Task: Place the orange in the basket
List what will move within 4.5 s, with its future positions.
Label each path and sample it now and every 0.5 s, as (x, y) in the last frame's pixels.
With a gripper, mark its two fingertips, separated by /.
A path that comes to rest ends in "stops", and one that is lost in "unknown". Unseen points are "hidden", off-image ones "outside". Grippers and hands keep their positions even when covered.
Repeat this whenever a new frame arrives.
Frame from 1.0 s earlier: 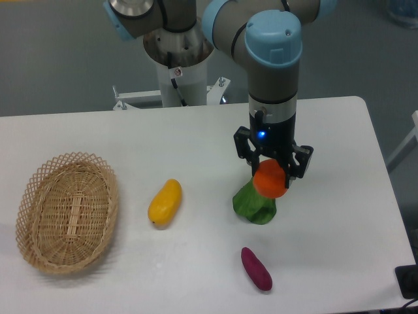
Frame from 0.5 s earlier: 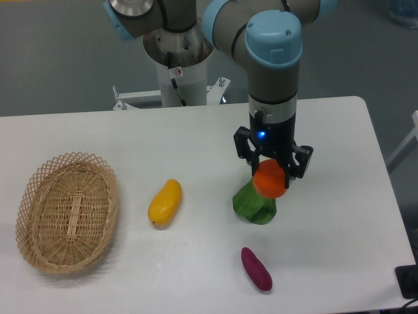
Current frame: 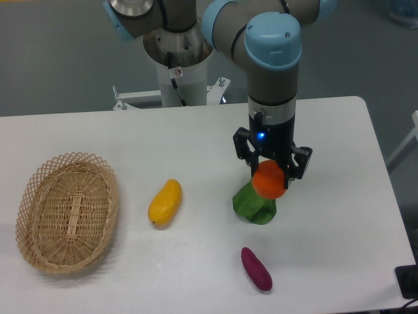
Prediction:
orange: (270, 180) (256, 196) (194, 205) (118, 211) (67, 216) (65, 219) (65, 220) (65, 232) (64, 238) (60, 240)
gripper: (282, 184)/(258, 176) (275, 192)/(251, 185) (208, 226)/(185, 224) (100, 221)/(80, 214) (77, 217)/(59, 209) (76, 222)/(57, 213) (76, 222)/(56, 213) (82, 223)/(50, 209) (74, 229)/(40, 214) (70, 232)/(36, 217)

